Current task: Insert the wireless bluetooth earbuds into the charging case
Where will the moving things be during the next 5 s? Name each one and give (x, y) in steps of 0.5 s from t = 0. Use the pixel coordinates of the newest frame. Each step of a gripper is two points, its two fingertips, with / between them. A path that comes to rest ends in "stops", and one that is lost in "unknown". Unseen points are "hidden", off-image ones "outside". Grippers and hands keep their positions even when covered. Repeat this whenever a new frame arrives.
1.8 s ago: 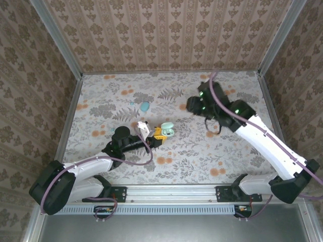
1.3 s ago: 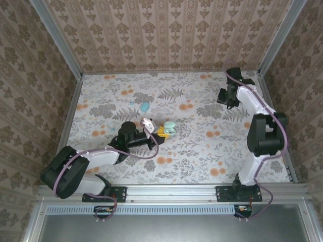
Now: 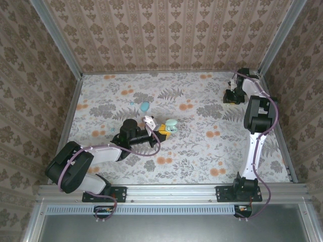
robot's right gripper: (225, 103)/(229, 103) (224, 105)/(226, 105) (206, 104)/(208, 104) (179, 121)/(181, 120) (173, 126)/(175, 124) (171, 125)/(173, 123) (170, 126)/(173, 124) (168, 128)/(173, 124) (168, 120)/(174, 117) (165, 120)/(168, 119) (174, 124)/(181, 124)

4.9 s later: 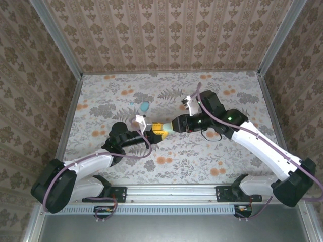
mint green charging case: (168, 127) (168, 126) (168, 123) (170, 119) (176, 125) (179, 128) stops
blue charging case: (145, 106) (145, 106) (145, 106) (145, 106) (145, 106) (145, 106) hidden hidden hidden (169, 125) (167, 122)
robot's left gripper: (165, 128)/(166, 132) (165, 126)/(166, 130) (165, 123)/(167, 127) (155, 118)/(162, 127) (135, 109)/(144, 110) (140, 111)/(149, 112) (140, 109)/(149, 111) (147, 110)/(151, 112) (161, 121)/(164, 125) (167, 124)/(169, 128) (162, 120)/(167, 129)
robot's right gripper: (172, 126)/(178, 125) (170, 122)/(176, 125) (166, 119)/(168, 122) (167, 116)/(169, 119) (175, 120)/(178, 122) (177, 123)/(183, 126) (185, 122)/(193, 124) (187, 114)/(196, 116) (174, 117)/(182, 120) (169, 123)/(176, 125) (169, 124)/(171, 126)

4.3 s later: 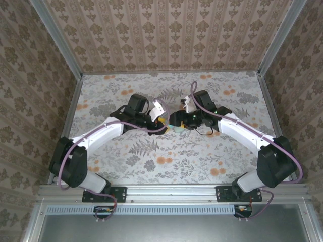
blue charging case: (169, 125) (169, 124) (165, 120) (159, 117) (157, 116) (156, 116) (156, 119) stops
robot's left gripper: (167, 124)/(169, 129) (167, 125)/(169, 130) (153, 117)/(160, 127) (160, 114)/(164, 122) (161, 117)/(162, 121) (156, 117)/(158, 121) (154, 121)/(155, 125) stops
robot's right gripper: (169, 122)/(176, 125) (169, 125)/(171, 126) (167, 119)/(168, 121) (162, 117)/(163, 120) (163, 115)/(164, 118) (171, 117)/(176, 120) (161, 127)/(168, 124) (157, 121)/(165, 118) (159, 119)/(167, 116) (158, 127)/(165, 122) (157, 124)/(165, 120)

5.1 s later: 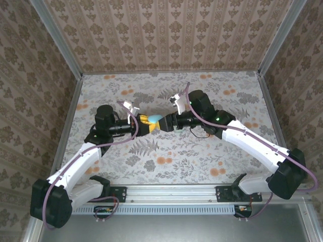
blue charging case: (155, 119) (156, 119) (154, 117) (141, 113) (122, 114) (121, 115) (119, 116) (118, 116) (118, 116) (124, 115) (143, 112)
robot's left gripper: (154, 122)/(155, 125) (155, 124)/(156, 128) (153, 123)/(154, 126) (141, 119)/(142, 122) (122, 120)/(125, 122) (118, 122)/(122, 125) (118, 122)/(121, 124) (117, 123)/(121, 125) (118, 123)/(121, 125) (123, 122)/(126, 123) (143, 117)/(146, 119)
robot's right gripper: (158, 123)/(165, 120) (160, 113)/(168, 112) (163, 113)/(171, 113) (166, 110)/(175, 111) (131, 115)/(138, 115) (109, 125)/(116, 122) (110, 129)/(117, 126) (109, 131)/(115, 128) (119, 130)/(122, 129) (152, 121)/(155, 121) (167, 107)/(170, 107)

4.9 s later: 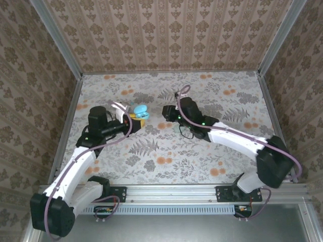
blue charging case: (141, 112) (151, 110) (151, 113) (152, 114) (153, 115) (153, 115) (153, 117) (154, 118) (154, 119) hidden hidden
blue earbud: hidden (163, 111) (152, 115) hidden hidden hidden hidden hidden (152, 123) hidden hidden
robot's left gripper: (140, 118)/(143, 120) (150, 115)/(153, 118) (151, 118)/(153, 122) (152, 120)/(154, 124) (152, 120)/(155, 124) (152, 120)/(154, 124) (152, 121)/(154, 125) (151, 120)/(154, 124) (153, 123)/(155, 128) (154, 125)/(156, 129) (155, 125)/(157, 130)
robot's right gripper: (164, 109)/(166, 109) (164, 110)/(166, 110) (152, 113)/(154, 113) (147, 116)/(149, 115) (146, 117)/(149, 116) (149, 118)/(153, 116) (149, 120)/(154, 117) (158, 117)/(164, 115) (159, 123)/(164, 120) (154, 128)/(159, 124) (149, 127)/(155, 123)

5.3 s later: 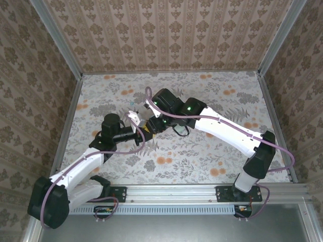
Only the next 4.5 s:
robot's right gripper: (150, 127)/(155, 123) (151, 128)/(155, 124) (152, 127)/(155, 125) (151, 124)/(153, 123) (150, 123)/(153, 123) (150, 122)/(155, 121) (151, 122)/(154, 122) (151, 122)/(154, 122) (152, 121)/(154, 121) (151, 124)/(153, 124)

